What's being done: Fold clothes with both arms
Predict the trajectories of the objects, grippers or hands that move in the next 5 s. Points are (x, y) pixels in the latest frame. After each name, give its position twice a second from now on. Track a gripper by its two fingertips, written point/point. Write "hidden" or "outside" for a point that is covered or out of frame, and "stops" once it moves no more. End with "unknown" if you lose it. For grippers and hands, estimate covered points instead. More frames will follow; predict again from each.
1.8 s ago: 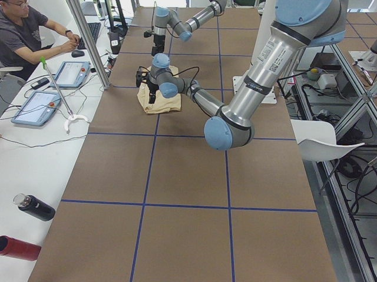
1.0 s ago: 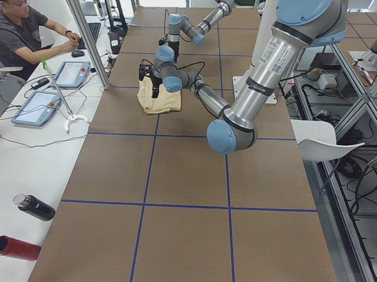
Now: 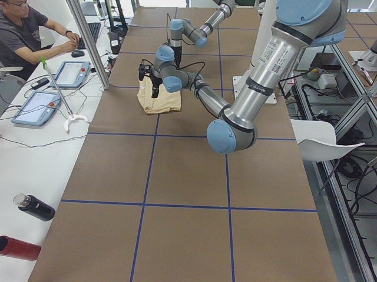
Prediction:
pale yellow garment: (160, 90) (160, 90) (165, 90) (179, 91) (195, 93) (200, 93) (203, 93) stops
robot's left gripper: (153, 98)/(154, 85) (153, 98)/(154, 85) (153, 98)/(153, 86) (153, 99)/(154, 87) (153, 101)/(154, 88) (154, 100)/(154, 88) (162, 101)/(163, 88) (174, 108)/(175, 95) (177, 113)/(177, 101) (178, 116)/(178, 104) (180, 115)/(180, 106)
robot's right gripper: (175, 72)/(178, 69) (176, 71)/(176, 70) (185, 72)/(185, 71) (208, 78)/(208, 78) (228, 85)/(228, 84) (223, 87)/(226, 85) (197, 77)/(201, 74) (183, 68)/(187, 66) (180, 66)/(184, 64) stops

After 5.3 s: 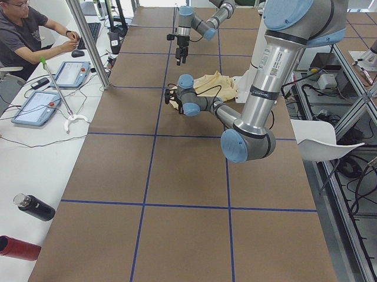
pale yellow garment: (204, 92) (203, 92) (201, 91) (196, 91) (187, 93) (180, 94) (174, 95) (169, 96) stops
robot's left gripper: (180, 112)/(180, 108) (181, 107)/(181, 106) (176, 101)/(176, 101) (162, 94)/(162, 94) (151, 89)/(151, 88) (139, 95)/(139, 95) (129, 100)/(129, 93) (131, 105)/(133, 92) (134, 109)/(136, 95) (134, 111)/(136, 97) (134, 113)/(136, 99)
robot's right gripper: (179, 66)/(184, 64) (178, 66)/(183, 64) (178, 65)/(183, 63) (176, 65)/(182, 62) (175, 64)/(181, 62) (175, 65)/(180, 62) (175, 66)/(180, 63) (179, 72)/(179, 67) (188, 82)/(185, 75) (188, 85)/(184, 78) (188, 85)/(185, 78)

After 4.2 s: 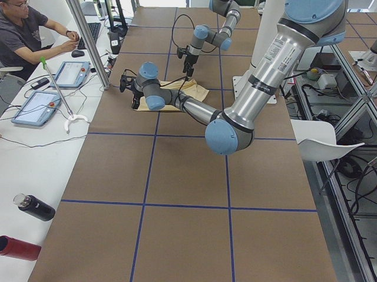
robot's right gripper: (188, 83)/(185, 77) (188, 85)/(184, 78) (188, 86)/(185, 78) (189, 85)/(185, 78) (186, 81)/(183, 74) (184, 74)/(181, 68) (174, 78)/(171, 72) (167, 85)/(165, 80) (167, 87)/(165, 83) (168, 88)/(166, 84) (169, 89)/(167, 85)

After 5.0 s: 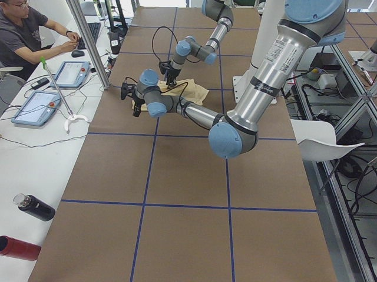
robot's right gripper: (169, 89)/(167, 85) (168, 87)/(168, 87) (168, 87)/(168, 87) (168, 84)/(168, 84) (168, 83)/(168, 83) (168, 81)/(168, 81) (168, 80)/(168, 80) (166, 80)/(165, 76) (162, 80)/(160, 71) (154, 84)/(153, 74) (152, 86)/(151, 77)

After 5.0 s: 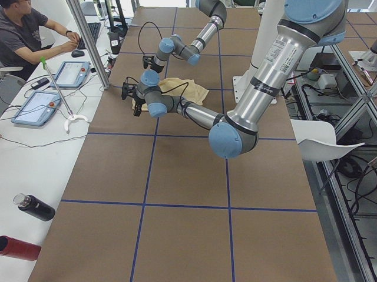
robot's right gripper: (152, 86)/(151, 77) (153, 87)/(152, 78) (155, 88)/(153, 79) (155, 88)/(153, 78) (153, 86)/(151, 76) (151, 79)/(148, 70) (147, 73)/(144, 64) (141, 79)/(138, 69) (142, 86)/(139, 75) stops

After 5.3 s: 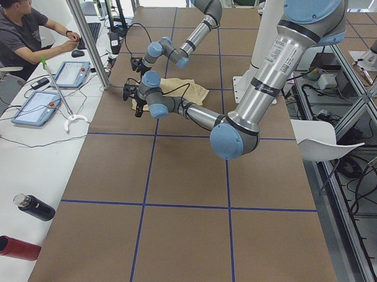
robot's left gripper: (137, 115)/(138, 101) (137, 115)/(139, 101) (141, 111)/(142, 97) (155, 100)/(154, 86) (177, 99)/(174, 85) (191, 106)/(188, 93) (195, 109)/(192, 97) (196, 112)/(192, 100) (196, 110)/(193, 103) (197, 104)/(197, 104) (197, 103)/(197, 102)
robot's right gripper: (141, 83)/(138, 73) (136, 76)/(134, 66) (138, 70)/(136, 60) (150, 66)/(149, 59) (164, 61)/(166, 57) (175, 60)/(179, 57) (176, 60)/(181, 57) (176, 60)/(181, 57) (176, 60)/(181, 57) (177, 61)/(182, 58) (186, 73)/(192, 69)

